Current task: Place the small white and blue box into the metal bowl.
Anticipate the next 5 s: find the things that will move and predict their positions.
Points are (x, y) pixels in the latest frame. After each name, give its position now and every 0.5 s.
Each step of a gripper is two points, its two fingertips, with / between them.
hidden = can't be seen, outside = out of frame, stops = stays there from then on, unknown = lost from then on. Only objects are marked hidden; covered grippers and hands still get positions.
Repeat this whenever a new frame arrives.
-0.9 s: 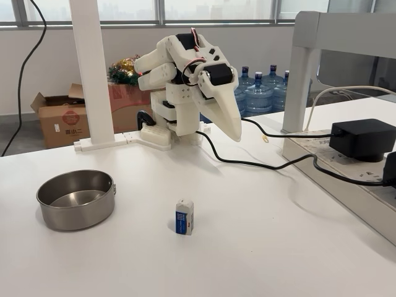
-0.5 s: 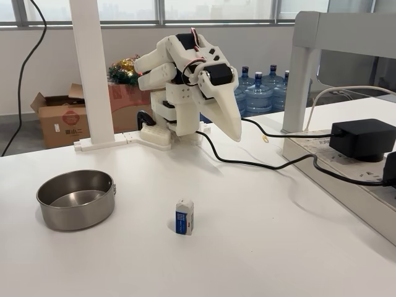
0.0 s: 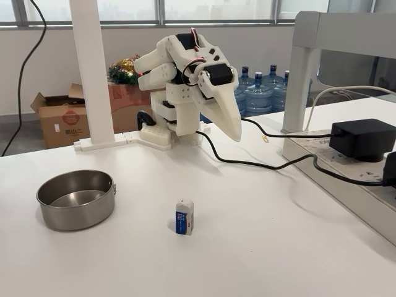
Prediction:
gripper: (240, 142)/(240, 142) (240, 142)/(240, 142) (240, 142)/(240, 142) (240, 142)/(240, 142) (239, 142)/(240, 142) (238, 153)/(238, 153) (207, 148)/(207, 147) (195, 170)/(194, 170) (193, 193)/(163, 195) (202, 206)/(169, 210) (205, 220)/(170, 225)

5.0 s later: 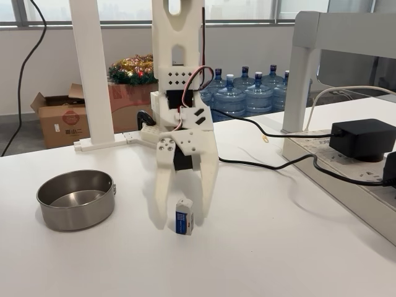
small white and blue box: (184, 217) (184, 217) (183, 217) (182, 217) (181, 217) (180, 212) (159, 195) (92, 159) (64, 160) hidden hidden
gripper: (205, 220)/(170, 225) (207, 220)/(171, 226) (205, 225)/(169, 230) (205, 226)/(170, 232) (192, 228)/(163, 231) (192, 227)/(179, 228) (173, 200)/(162, 201) (75, 163)/(65, 161) (58, 165)/(46, 162) (73, 171)/(60, 167) (179, 172)/(178, 172)

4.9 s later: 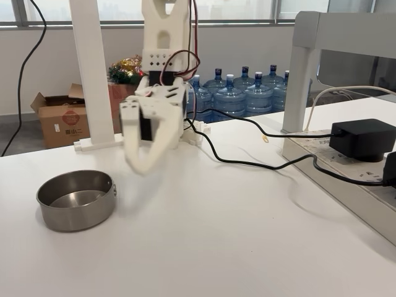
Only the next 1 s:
gripper: (149, 174)/(148, 174) (264, 127)/(264, 126) (262, 118)/(262, 117)

